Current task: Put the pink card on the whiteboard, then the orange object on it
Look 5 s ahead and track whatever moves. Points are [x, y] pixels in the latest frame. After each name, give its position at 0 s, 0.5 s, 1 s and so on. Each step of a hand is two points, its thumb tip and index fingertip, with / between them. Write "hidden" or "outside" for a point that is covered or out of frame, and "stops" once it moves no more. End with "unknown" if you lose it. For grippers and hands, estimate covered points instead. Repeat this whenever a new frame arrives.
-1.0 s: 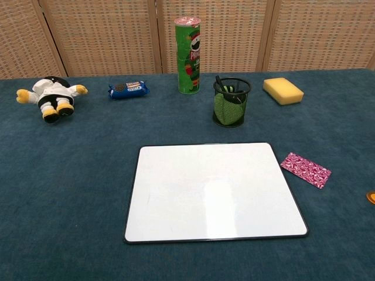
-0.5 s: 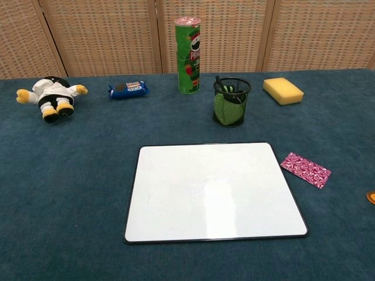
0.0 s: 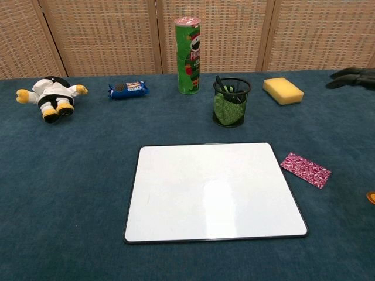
pink patterned card: [305, 170] [305, 170] [305, 170] [305, 170] [305, 170] [306, 171] [308, 172] [310, 174] [300, 168] [274, 161] [238, 170]
five-fingered robot hand: [374, 135]/[326, 87] [307, 165]/[253, 115] [324, 171]/[265, 132] [338, 174]/[278, 137] [335, 180]/[277, 144] [334, 182]/[280, 150] [334, 183]/[288, 157] [333, 184]/[290, 158] [324, 177]/[283, 150] [298, 172]/[258, 143] [261, 183]/[221, 152]

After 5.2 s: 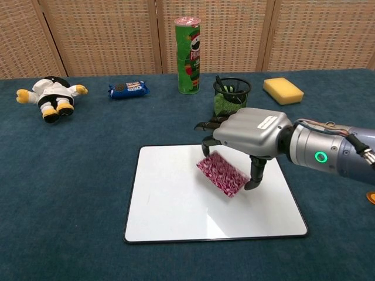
pink patterned card: [223, 174] [211, 176] stops
round orange magnet: [374, 197] [374, 197] [374, 197] [374, 197] [374, 197] [374, 197] [374, 198] [369, 194] [328, 174] [244, 152] [208, 159]
five-fingered robot hand: [246, 187]/[206, 155] [252, 170]/[196, 118] [334, 185]/[294, 155] [367, 202]/[342, 175] [374, 211]/[363, 186] [374, 213]/[362, 188] [374, 212]/[363, 192] [370, 205]/[360, 190] [331, 185]/[318, 170] [247, 162]/[235, 149] [211, 168]/[200, 156]

